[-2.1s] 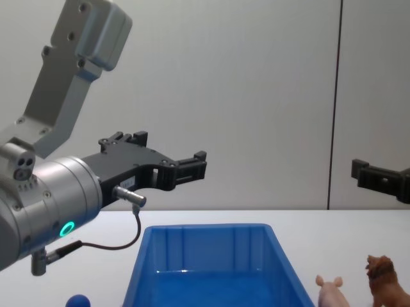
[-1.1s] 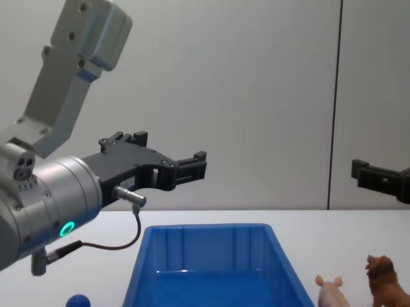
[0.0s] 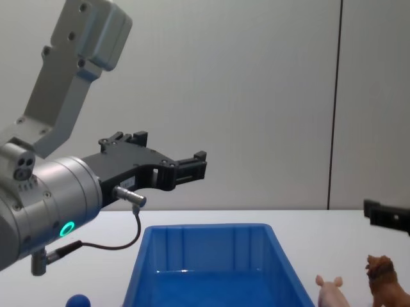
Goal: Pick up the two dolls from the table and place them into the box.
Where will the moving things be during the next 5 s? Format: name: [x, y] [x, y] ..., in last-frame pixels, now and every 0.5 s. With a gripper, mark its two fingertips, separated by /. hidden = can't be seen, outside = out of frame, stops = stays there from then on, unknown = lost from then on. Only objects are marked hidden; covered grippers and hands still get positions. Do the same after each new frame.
brown toy lion: [391, 289] [391, 289] [390, 288] [385, 285] [373, 275] [327, 238] [283, 240] [244, 300] [247, 301] stops
right gripper: [370, 207]/[409, 193] [372, 254]/[409, 237] [375, 293]/[409, 273] [378, 296]/[403, 281] [371, 290]/[389, 280] [324, 252]/[343, 243] [279, 229]/[304, 219] [236, 229]/[279, 215] [275, 233]/[327, 218] [311, 243]/[371, 227] [332, 280]/[395, 260]

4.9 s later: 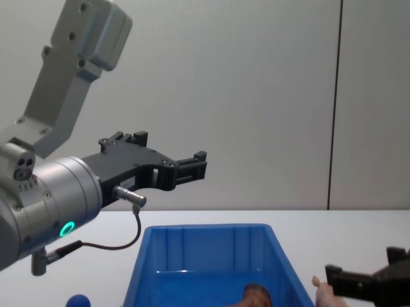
brown toy lion: [249, 302] [249, 302] [249, 302] [249, 302] [249, 302] [249, 302] [249, 302] [251, 303] [255, 304] [257, 304] [258, 304]
pink toy pig: [331, 299] [331, 299] [331, 299] [331, 299] [332, 298] [328, 284] [324, 266] [287, 268] [228, 284] [191, 291] [173, 294]
right gripper: [332, 273]/[395, 255] [334, 306]/[397, 283] [328, 306]/[388, 293] [323, 306]/[379, 303] [335, 306]/[376, 303] [330, 295]/[362, 288] [320, 280]/[345, 270] [292, 253]/[321, 242] [252, 218]/[292, 206] [251, 217]/[302, 203] [278, 223]/[338, 208]

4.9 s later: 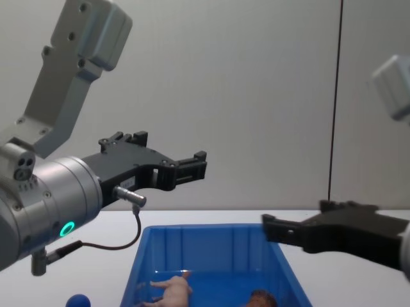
rounded blue toy: [78, 306] [78, 306] [78, 306] [78, 306] [78, 306] [78, 306] [79, 304] [82, 294] [86, 284] [116, 261] [163, 231]
left gripper: [142, 138]/[201, 159] [140, 138]/[199, 160] [116, 151]/[174, 172] [78, 183]/[136, 204] [49, 227]/[106, 248] [40, 262]/[95, 285] [45, 282]/[94, 302] [59, 273]/[94, 288] [73, 265]/[95, 274] [104, 234]/[124, 242] [148, 188]/[171, 198]
right gripper: [268, 222]/[327, 207] [319, 226]/[381, 212] [348, 228]/[407, 214] [357, 229]/[409, 215] [359, 229]/[409, 215] stops

